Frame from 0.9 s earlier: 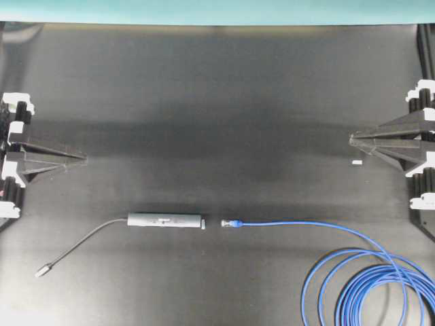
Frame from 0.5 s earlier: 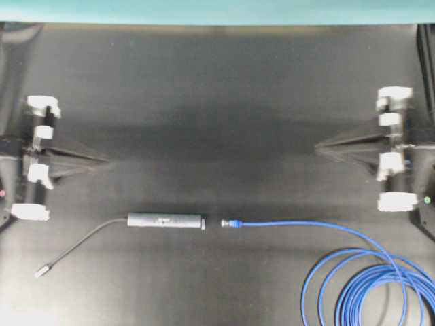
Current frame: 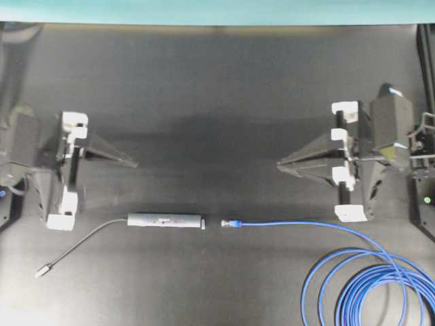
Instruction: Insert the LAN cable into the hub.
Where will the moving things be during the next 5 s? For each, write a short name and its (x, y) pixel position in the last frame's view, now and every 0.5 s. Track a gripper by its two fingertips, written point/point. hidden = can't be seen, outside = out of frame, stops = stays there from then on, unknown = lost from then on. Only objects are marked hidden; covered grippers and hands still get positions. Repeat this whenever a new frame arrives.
silver USB hub: (164, 220) (164, 220) (164, 220) (164, 220) (160, 223) (151, 218) (149, 215) (148, 213) (148, 211) (160, 201) (163, 200)
robot's left gripper: (144, 156)/(140, 190) (152, 177)/(146, 218) (172, 194)/(168, 231) (183, 199)/(180, 233) (181, 214)/(180, 229) (178, 206)/(176, 222) (174, 200)/(173, 217) (174, 201)/(173, 218) (174, 201)/(173, 217) (188, 192)/(187, 208) (190, 190)/(189, 207)
robot's right gripper: (279, 166)/(279, 159) (263, 174)/(263, 149) (263, 178)/(264, 146) (265, 178)/(265, 146) (274, 185)/(275, 154) (261, 230)/(260, 196) (240, 237)/(239, 203) (237, 237)/(236, 207) (235, 229)/(234, 218) (222, 209)/(222, 198) (214, 211)/(214, 199)

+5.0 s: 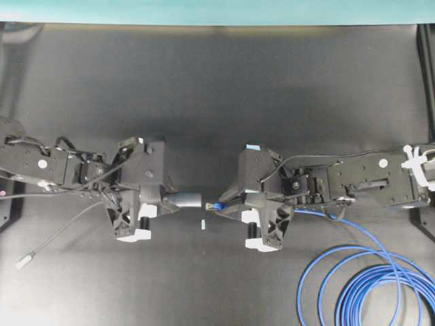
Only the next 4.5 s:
silver USB hub: (163, 200) (164, 202) (166, 204) (168, 206) (170, 208) (175, 206) (177, 202) (173, 201) (171, 202) (169, 207)
robot's left gripper: (190, 190)/(190, 207) (194, 192)/(193, 209) (194, 194)/(193, 211) (200, 196)/(199, 212) (206, 198)/(205, 214) (212, 197)/(211, 213) (210, 195)/(210, 211) (204, 194)/(203, 210) (201, 193)/(200, 209) (199, 199)/(198, 215)
robot's right gripper: (214, 211)/(214, 199) (212, 206)/(212, 194) (206, 210)/(207, 198) (206, 212)/(207, 200) (207, 213)/(207, 202) (208, 214)/(208, 203) (208, 214)/(208, 203) (207, 222)/(207, 195) (234, 229)/(238, 186) (240, 227)/(244, 184)

